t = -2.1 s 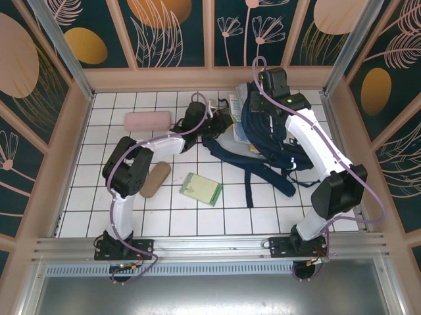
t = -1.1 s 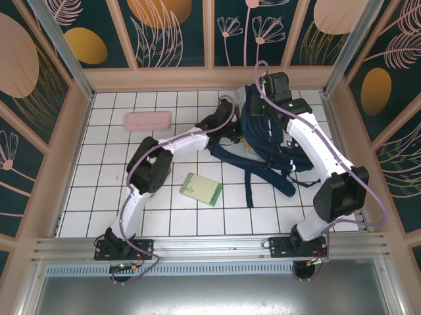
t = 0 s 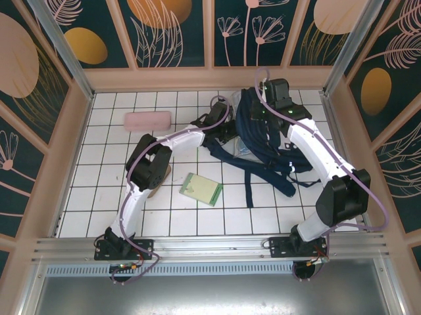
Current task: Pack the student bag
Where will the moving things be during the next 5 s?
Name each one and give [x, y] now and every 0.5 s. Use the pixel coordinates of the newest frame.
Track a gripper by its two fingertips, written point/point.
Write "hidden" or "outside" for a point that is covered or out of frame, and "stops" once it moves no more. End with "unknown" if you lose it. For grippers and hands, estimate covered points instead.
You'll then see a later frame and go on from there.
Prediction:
navy blue backpack: [262, 140] [262, 140] [263, 140] [266, 140] [267, 140] [266, 140] [266, 140] [266, 141] [267, 141] [269, 141] [271, 141]
robot's left gripper: [234, 135]/[245, 129] [235, 136]/[245, 131] [248, 131]/[256, 127] [260, 132]/[266, 127] [256, 130]/[265, 125] [231, 131]/[241, 126] [233, 137]/[241, 133] [247, 137]/[254, 134] [259, 135]/[265, 132] [255, 135]/[264, 131] [249, 137]/[257, 133]

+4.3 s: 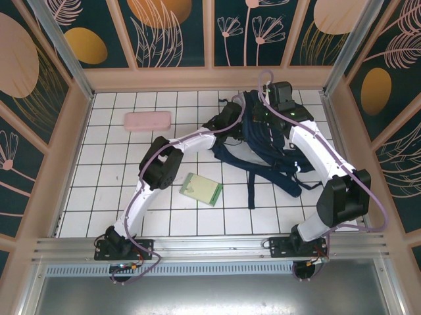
green notebook: [201, 189] [201, 189] [201, 189] [201, 189] [201, 189] [201, 189] [201, 189] [201, 189] [197, 183] [194, 177] [194, 177]
robot's left gripper: [260, 134]/[267, 131] [250, 134]/[258, 130] [259, 138]/[265, 135] [259, 141]/[270, 136] [223, 136]/[236, 131] [198, 155]/[208, 152] [186, 176]/[197, 173] [183, 180]/[191, 178] [179, 182]/[186, 179] [175, 174]/[186, 171] [176, 177]/[185, 174]
robot's right gripper: [258, 110]/[258, 110] [260, 109]/[261, 109] [260, 110]/[261, 110] [262, 111]/[262, 111] [260, 114]/[261, 114] [238, 127]/[248, 127] [225, 164]/[233, 162] [221, 192]/[226, 191] [210, 193]/[215, 192] [209, 174]/[217, 172] [210, 174]/[219, 173]

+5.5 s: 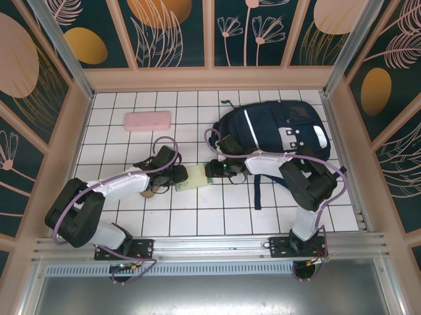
green notebook: [193, 178] [193, 177] [193, 177] [194, 175] [195, 173] [202, 159] [212, 138] [214, 125] [212, 119] [203, 120] [192, 122]
robot's left gripper: [173, 178]/[183, 175] [175, 182]/[182, 179] [176, 181]/[183, 179] [176, 179]/[183, 177] [178, 179]/[184, 176] [178, 178]/[185, 175] [177, 144]/[190, 138] [189, 130]/[196, 123] [197, 118]/[199, 114] [188, 120]/[189, 119] [177, 122]/[179, 120]
robot's right gripper: [208, 173]/[216, 173] [207, 172]/[215, 172] [204, 172]/[211, 173] [201, 165]/[207, 167] [198, 173]/[204, 174] [202, 168]/[205, 168] [218, 138]/[220, 139] [220, 128]/[221, 129] [218, 120]/[219, 121] [225, 117]/[231, 120] [234, 128]/[242, 129]

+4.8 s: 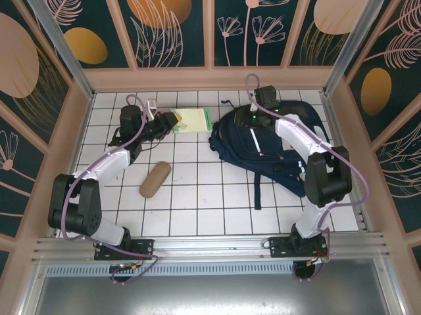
green notebook: [191, 121] [193, 124] [194, 127] [220, 124] [252, 121] hidden hidden hidden hidden hidden hidden
robot's left gripper: [178, 120]/[179, 118] [177, 124]/[178, 123] [178, 127]/[179, 125] [207, 126]/[208, 125] [241, 120]/[242, 118] [267, 126]/[272, 122] [252, 122]/[263, 116] [254, 132]/[262, 127] [266, 133]/[271, 128] [248, 137]/[259, 129] [204, 135]/[217, 128]
robot's right gripper: [238, 120]/[246, 121] [235, 132]/[243, 131] [241, 128]/[241, 128] [264, 97]/[265, 97] [267, 96]/[267, 96] [266, 97]/[266, 97] [268, 98]/[269, 98] [268, 99]/[268, 100] [267, 99]/[267, 99] [266, 103]/[266, 103] [256, 113]/[257, 113]

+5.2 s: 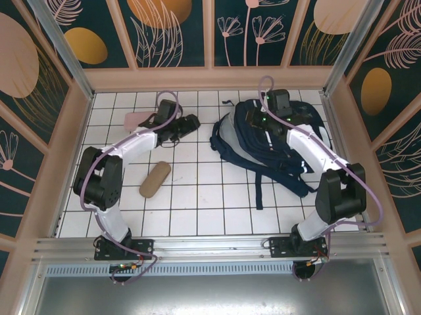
pink pencil case: [147, 121] [147, 121] [151, 125] [161, 134] [170, 143] [170, 143] [176, 141] [177, 142] stops
robot's left gripper: [183, 132]/[196, 124] [153, 112]/[164, 102] [161, 112]/[169, 102] [179, 129]/[188, 118] [173, 136]/[183, 125] [158, 152]/[165, 143] [162, 145]/[170, 137] [163, 142]/[172, 135] [167, 151]/[173, 145] stops
robot's right gripper: [249, 117]/[252, 118] [240, 117]/[255, 120] [232, 118]/[253, 122] [222, 116]/[243, 119] [202, 122]/[216, 122] [186, 135]/[196, 134] [187, 146]/[192, 146] [187, 146]/[196, 147] [186, 142]/[196, 145] [181, 141]/[189, 144] [183, 142]/[190, 145]

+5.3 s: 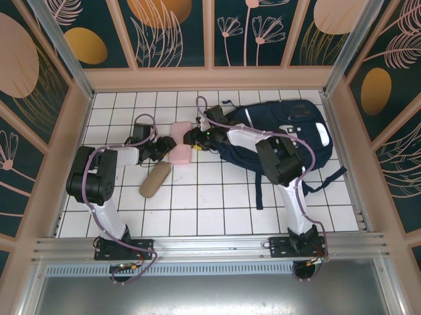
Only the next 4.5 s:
pink pencil case: [181, 143] [181, 143] [183, 140] [184, 138] [186, 136] [187, 134] [184, 137] [181, 139] [181, 137] [182, 133]
robot's left gripper: [169, 151]/[175, 145] [169, 152]/[176, 146] [175, 149]/[180, 143] [175, 150]/[180, 144] [176, 147]/[180, 141] [176, 137]/[181, 130] [183, 144]/[188, 137] [183, 149]/[187, 143] [182, 147]/[186, 143] [183, 140]/[186, 136]
robot's right gripper: [183, 143]/[191, 147] [188, 146]/[194, 147] [192, 142]/[197, 143] [192, 141]/[197, 143] [193, 141]/[197, 142] [193, 140]/[198, 142] [193, 141]/[198, 143] [193, 143]/[198, 144] [201, 137]/[210, 138] [234, 124]/[244, 124]

